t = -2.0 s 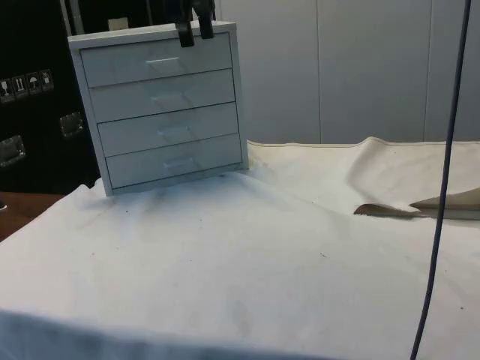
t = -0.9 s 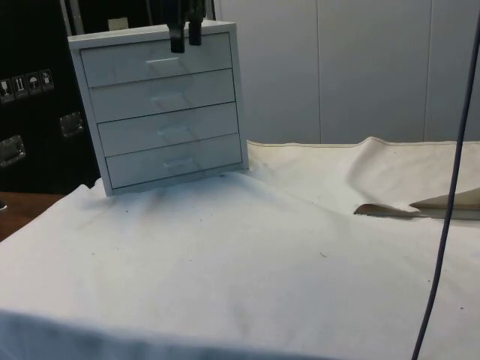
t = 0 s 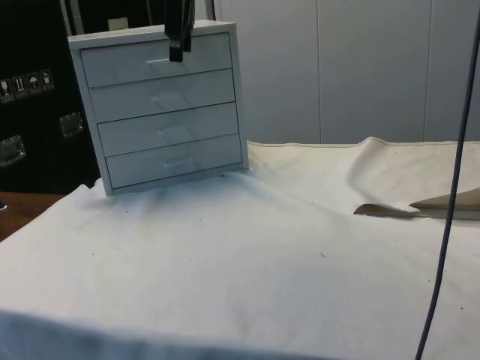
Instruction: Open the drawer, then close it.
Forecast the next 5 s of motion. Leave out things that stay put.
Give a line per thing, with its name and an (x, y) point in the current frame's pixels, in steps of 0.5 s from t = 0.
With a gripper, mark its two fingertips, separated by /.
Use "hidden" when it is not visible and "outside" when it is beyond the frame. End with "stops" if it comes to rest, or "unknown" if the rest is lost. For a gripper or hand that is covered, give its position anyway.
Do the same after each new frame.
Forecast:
black robot gripper: (176, 60)/(186, 50) (172, 64)/(178, 52) (170, 68)/(173, 53) (170, 72)/(171, 55) (170, 79)/(168, 60) (167, 76)/(161, 52) (167, 76)/(157, 51) (170, 77)/(158, 52) (172, 78)/(159, 52) (174, 80)/(160, 53) (174, 82)/(163, 60)

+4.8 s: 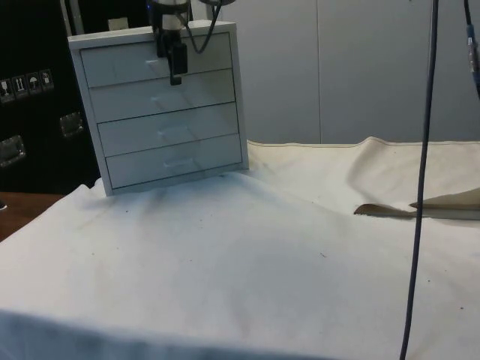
white metal drawer: (157, 58) (157, 58) (158, 60) (158, 61) (160, 63) (162, 66) (166, 69) (169, 74) (170, 78) (172, 83) (172, 83)
black robot gripper: (175, 83)/(163, 56) (172, 80)/(164, 65) (171, 77)/(166, 66) (171, 73)/(168, 67) (172, 73)/(170, 70) (176, 79)/(174, 74) (182, 86)/(180, 81) (189, 92)/(186, 86) (194, 96)/(185, 79) (199, 100)/(185, 72) (204, 120)/(189, 90)

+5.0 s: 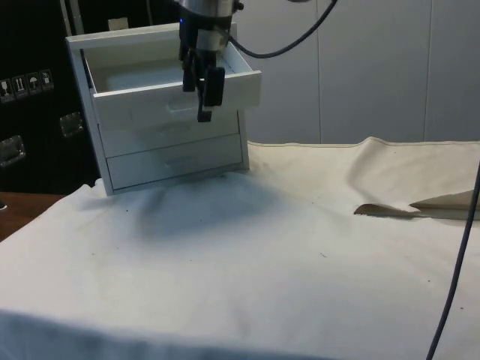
white metal drawer: (172, 83) (172, 83) (172, 83) (172, 83) (172, 83) (172, 83) (171, 83) (170, 79) (169, 76) (167, 72) (165, 66)
black robot gripper: (204, 120)/(189, 90) (205, 141)/(188, 109) (201, 145)/(191, 126) (196, 138)/(193, 132) (190, 126)/(189, 122) (186, 112)/(185, 109) (184, 101)/(183, 98) (182, 91)/(181, 88) (181, 81)/(180, 78) (178, 72)/(178, 69) (174, 65)/(172, 62)

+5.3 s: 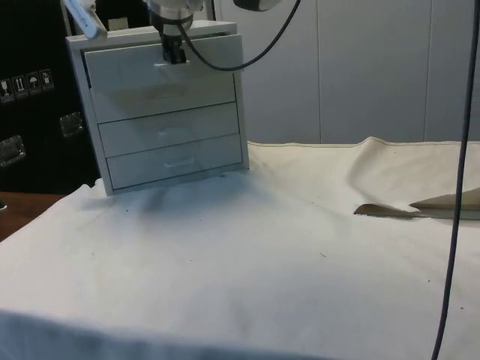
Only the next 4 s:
black robot gripper: (171, 61)/(169, 58) (168, 60)/(166, 57) (165, 59)/(162, 56) (164, 60)/(161, 57) (168, 59)/(165, 56) (178, 57)/(175, 54) (189, 54)/(186, 51) (192, 58)/(189, 56) (188, 64)/(186, 60)

